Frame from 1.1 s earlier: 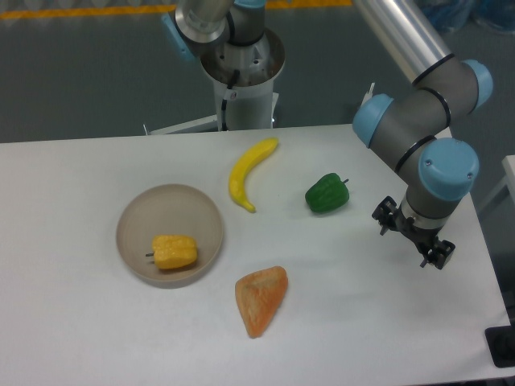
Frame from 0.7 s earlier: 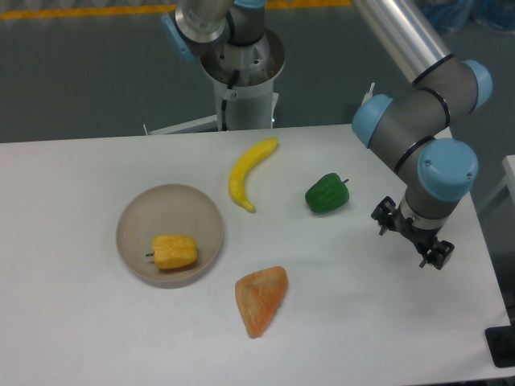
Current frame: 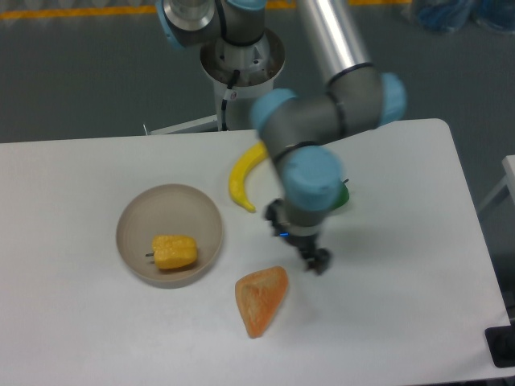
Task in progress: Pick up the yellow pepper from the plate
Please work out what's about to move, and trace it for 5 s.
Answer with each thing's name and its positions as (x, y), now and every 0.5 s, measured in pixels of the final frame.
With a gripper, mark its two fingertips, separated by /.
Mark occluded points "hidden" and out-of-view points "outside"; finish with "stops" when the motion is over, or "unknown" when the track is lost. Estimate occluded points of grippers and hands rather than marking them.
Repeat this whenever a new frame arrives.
yellow bell pepper: (174, 252) (174, 252) (174, 252) (174, 252) (174, 252) (174, 252) (174, 252) (173, 252) (171, 253) (209, 257) (298, 264)
gripper: (309, 265)/(278, 233) (220, 270)/(196, 235) (190, 265)/(168, 230) (186, 261)/(165, 227) (186, 261)/(164, 227) (186, 261)/(164, 226) (186, 263)/(164, 229) (185, 265)/(164, 231) (177, 257)/(169, 244) (189, 256)/(186, 252) (315, 266)/(311, 263)

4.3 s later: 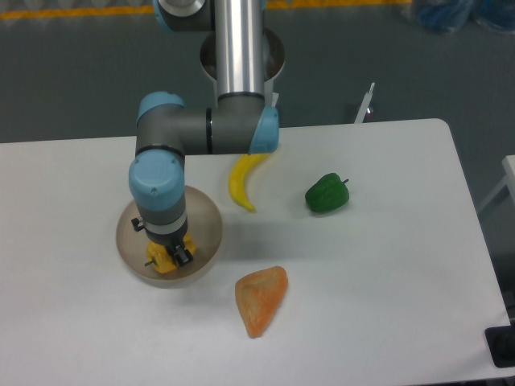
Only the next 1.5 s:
yellow bell pepper: (170, 253) (259, 261) (347, 268) (403, 271)
gripper: (174, 253)/(172, 249) (251, 264)/(248, 261) (377, 266)/(373, 264) (412, 269)/(410, 268)

